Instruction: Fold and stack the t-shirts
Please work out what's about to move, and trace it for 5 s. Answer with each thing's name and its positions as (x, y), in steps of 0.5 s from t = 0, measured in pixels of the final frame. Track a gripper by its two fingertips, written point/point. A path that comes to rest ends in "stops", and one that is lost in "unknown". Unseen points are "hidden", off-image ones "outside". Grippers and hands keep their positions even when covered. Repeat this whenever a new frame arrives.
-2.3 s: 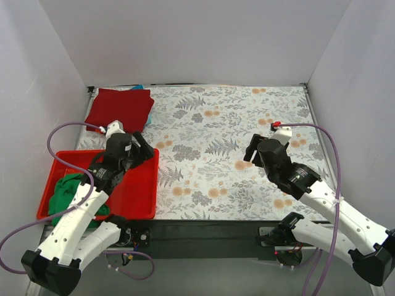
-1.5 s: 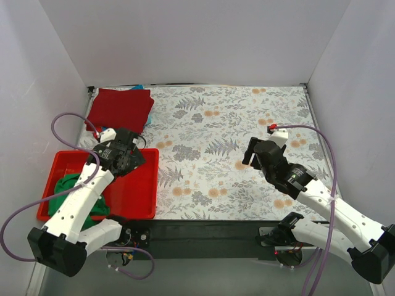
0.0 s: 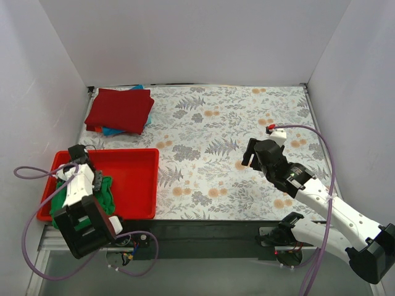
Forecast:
green t-shirt: (82, 201) (115, 173) (169, 154) (222, 136) (220, 162) stops
robot's left gripper: (99, 189)/(99, 186) (101, 121)/(101, 119) (158, 51)/(159, 49) (201, 103)/(204, 97) (181, 151)/(187, 147) (191, 172)/(197, 168) (198, 168)/(204, 164) (194, 173)/(200, 169) (188, 166)/(195, 163) (199, 163)/(206, 161) (193, 167)/(201, 167)
robot's right gripper: (245, 154)/(262, 158) (245, 152)/(262, 156) (245, 151)/(262, 155) (251, 148)/(268, 153) (247, 161)/(264, 165) (255, 171)/(268, 178) (254, 169)/(261, 173) (255, 172)/(256, 172) (258, 168)/(258, 168) stops

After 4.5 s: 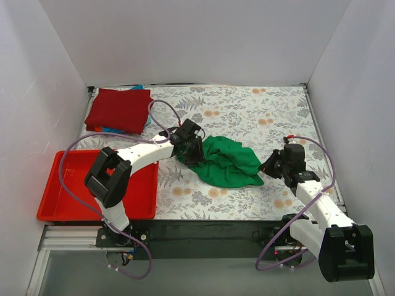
green t-shirt: (222, 162) (222, 162) (223, 161) (223, 161) (222, 161) (222, 161) (222, 161) (220, 159) (217, 116) (239, 99) (250, 127)
robot's left gripper: (197, 164)/(205, 162) (193, 167)/(201, 167) (196, 166)/(198, 166) (194, 155)/(196, 155) (188, 164)/(193, 164) (189, 164)/(195, 163) (189, 167)/(192, 167) (186, 163)/(188, 163) (160, 111)/(162, 110) (134, 40)/(136, 39) (143, 47)/(144, 46)
robot's right gripper: (260, 167)/(260, 167) (261, 167)/(261, 167) (262, 167)/(262, 167) (268, 144)/(268, 144) (268, 146)/(268, 146) (267, 150)/(267, 150) (267, 152)/(267, 152) (267, 152)/(267, 152) (279, 108)/(279, 108) (332, 41)/(332, 41) (379, 4)/(379, 4)

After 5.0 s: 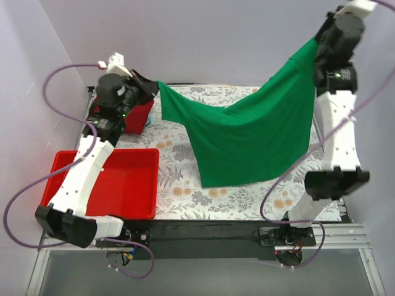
green t-shirt: (250, 131) (227, 144) (224, 144) (224, 144) (223, 144) (222, 143) (221, 135) stops
robot's left gripper: (159, 84)/(160, 83) (156, 117)/(157, 116) (159, 129)/(160, 128) (157, 133)/(159, 132) (157, 133)/(158, 132) (154, 133)/(156, 132) (146, 131)/(147, 130) (146, 141)/(147, 140) stops
robot's right gripper: (334, 21)/(334, 21) (274, 94)/(285, 95) (255, 165)/(265, 167) (256, 176)/(265, 179) (260, 180)/(265, 181) (271, 162)/(271, 162) (277, 111)/(278, 111) (261, 145)/(268, 147) (252, 165)/(260, 167) (250, 165)/(256, 166) (258, 153)/(258, 153)

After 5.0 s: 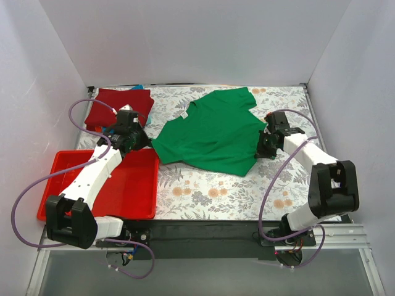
green t-shirt: (218, 133) (219, 131) (220, 137) (220, 138) (220, 136) (220, 138) (220, 138) (219, 135) (218, 132) (226, 115) (247, 91)
robot's left gripper: (148, 142)/(149, 141) (143, 143)/(145, 142) (147, 143)/(149, 142) (150, 142)/(151, 141) (150, 142)/(151, 141) (150, 142)/(151, 142) (150, 144)/(151, 143) (150, 144)/(152, 143) (150, 144)/(152, 143) (160, 120)/(162, 119) (158, 47)/(160, 46)
robot's right gripper: (256, 156)/(256, 156) (266, 140)/(274, 141) (265, 172)/(270, 173) (263, 185)/(266, 186) (261, 179)/(263, 180) (260, 159)/(264, 160) (263, 182)/(268, 183) (263, 188)/(268, 189) (261, 185)/(261, 185) (265, 148)/(265, 148) (297, 71)/(297, 71)

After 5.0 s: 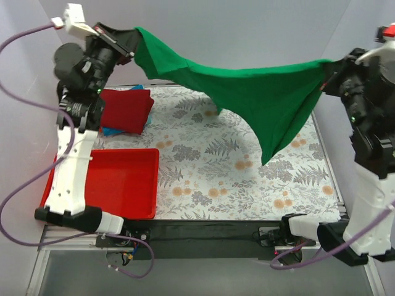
green t-shirt: (247, 91) (225, 107) (228, 139) (241, 96) (246, 116) (237, 158) (235, 164) (235, 166) (235, 166) (235, 156) (236, 145)
robot's left gripper: (139, 29)/(141, 28) (131, 11)/(132, 11) (186, 59)/(187, 58) (170, 34)/(171, 34) (111, 29)/(112, 30) (159, 39)/(161, 38) (192, 108)/(202, 101) (185, 116)/(196, 109) (184, 145)/(195, 137) (186, 142)/(196, 134) (190, 123)/(199, 116)
robot's right gripper: (327, 63)/(327, 63) (347, 56)/(347, 56) (306, 80)/(306, 80) (341, 63)/(341, 63) outside (360, 77)/(360, 77) (301, 116)/(317, 121) (279, 125)/(294, 131) (271, 145)/(284, 152) (269, 149)/(281, 156) (270, 136)/(282, 142)

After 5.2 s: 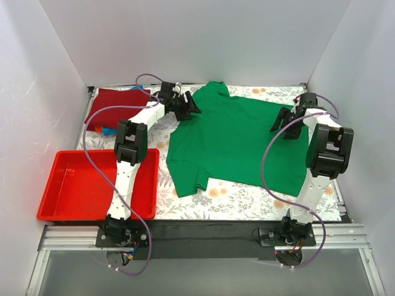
robot's left gripper: (191, 118)/(200, 112) (187, 106)/(197, 100) (183, 146)/(194, 139) (183, 145)/(193, 136) (186, 130)/(195, 123) (184, 120)/(196, 115) (178, 152)/(188, 150) (174, 170)/(182, 168) (174, 175)/(182, 173) (175, 176)/(181, 174) (179, 175)/(180, 174)
robot's right gripper: (271, 131)/(283, 137) (276, 121)/(289, 127) (266, 157)/(278, 163) (266, 157)/(279, 163) (266, 148)/(279, 154) (269, 135)/(282, 141) (268, 141)/(281, 147) (267, 147)/(280, 153) (267, 150)/(280, 156) (267, 152)/(280, 158) (273, 159)/(287, 166)

